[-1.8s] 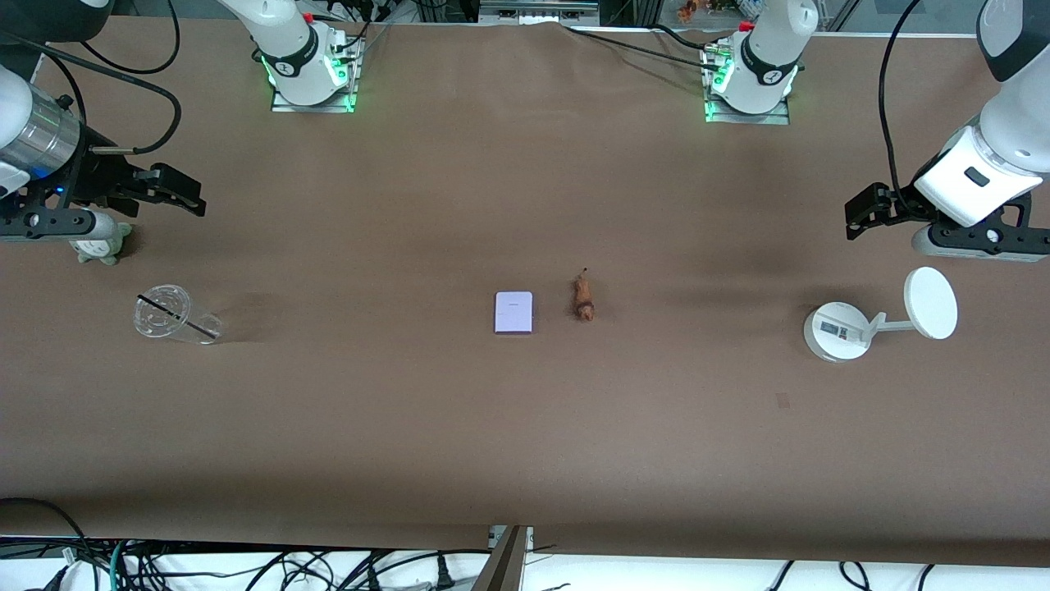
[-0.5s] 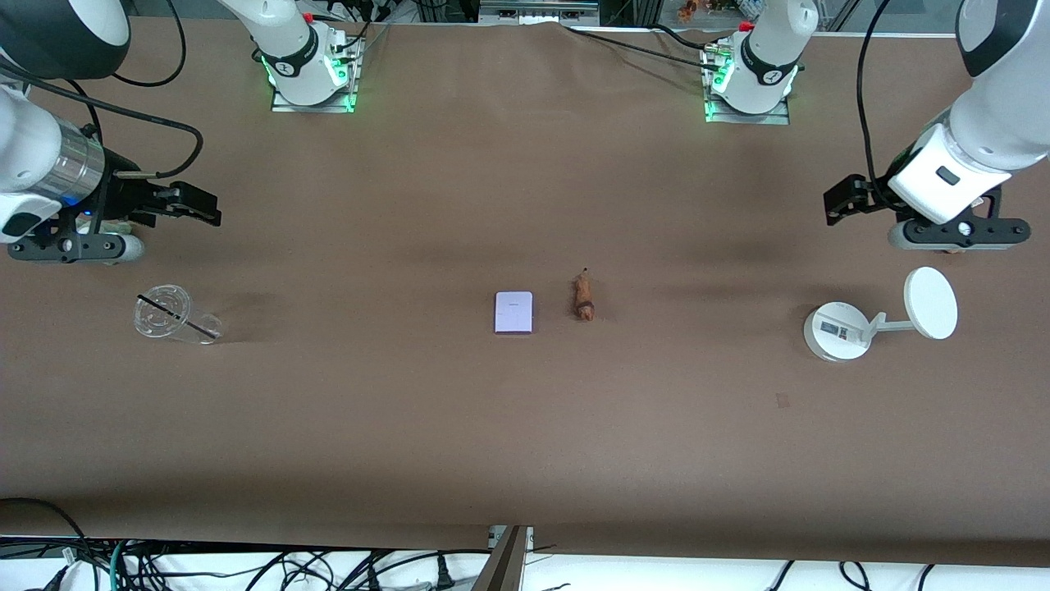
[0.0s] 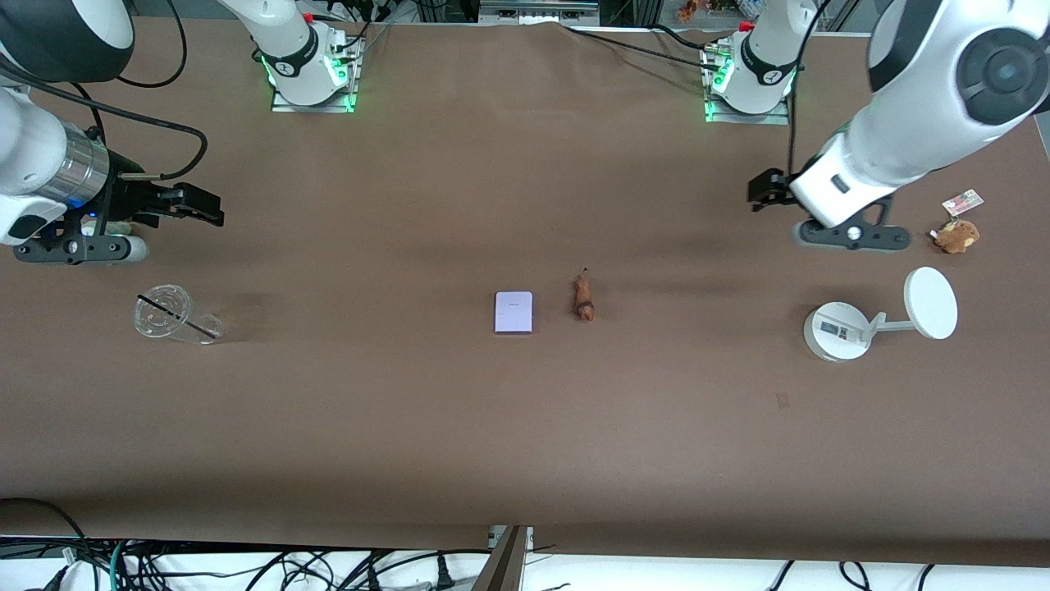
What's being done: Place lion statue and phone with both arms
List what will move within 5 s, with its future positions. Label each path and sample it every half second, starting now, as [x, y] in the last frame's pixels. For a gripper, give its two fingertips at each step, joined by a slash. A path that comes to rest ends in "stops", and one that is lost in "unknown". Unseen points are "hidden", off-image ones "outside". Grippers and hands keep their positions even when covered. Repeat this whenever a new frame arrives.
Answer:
robot's left gripper: [756, 205]/[815, 211] [679, 245]/[733, 250] [590, 280]/[636, 286] [558, 302]/[600, 304] [562, 306]/[588, 307] [618, 308]/[635, 307] [747, 315]/[766, 318] [764, 315]/[781, 321] [757, 324]/[773, 331] stops
robot's right gripper: [159, 222]/[218, 220] [160, 220]/[219, 218] [161, 219]/[220, 218] [161, 219]/[220, 217] [161, 219]/[220, 217] [162, 219]/[221, 217] [245, 236]/[303, 235] [373, 269]/[425, 272] [444, 305]/[488, 308] [488, 309]/[530, 307] [491, 316]/[533, 312]

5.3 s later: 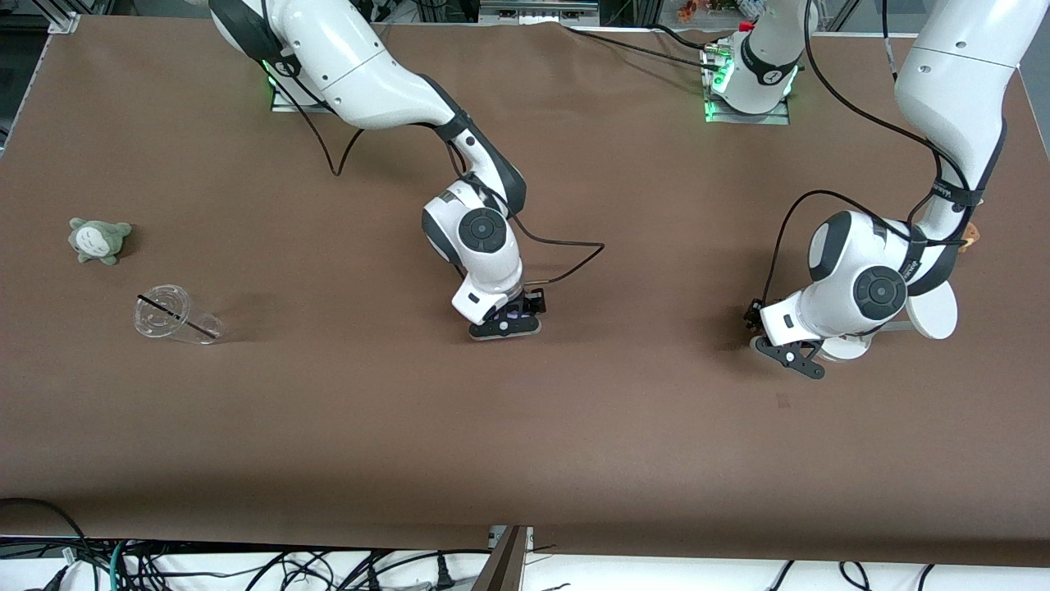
lavender folded phone: [514, 312] [475, 316] [341, 309] [305, 318] [268, 328] [256, 334] [263, 339] stops
robot's left gripper: [751, 324]/[775, 336] [776, 314]/[822, 335] [843, 268]/[903, 288] [876, 245]/[944, 262] [878, 240]/[945, 246] [873, 223]/[942, 229] stops
robot's right gripper: [494, 320]/[531, 316] [454, 324]/[493, 321] [311, 306]/[359, 298] [222, 309]/[268, 299] [223, 332]/[264, 321] [244, 343]/[281, 334] [245, 346]/[281, 339] [246, 345]/[282, 340] [241, 344]/[283, 338] [224, 315]/[271, 310] [160, 253]/[217, 249]

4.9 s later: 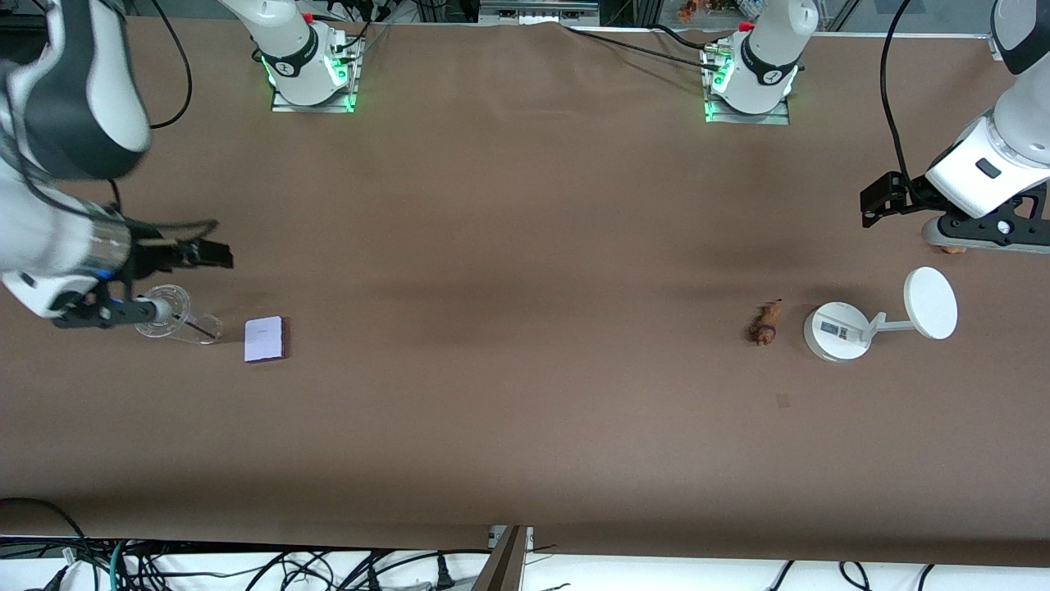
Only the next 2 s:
robot's right gripper: [175, 267]/[230, 263] [130, 218]/[192, 216] [133, 214]/[195, 214] stops

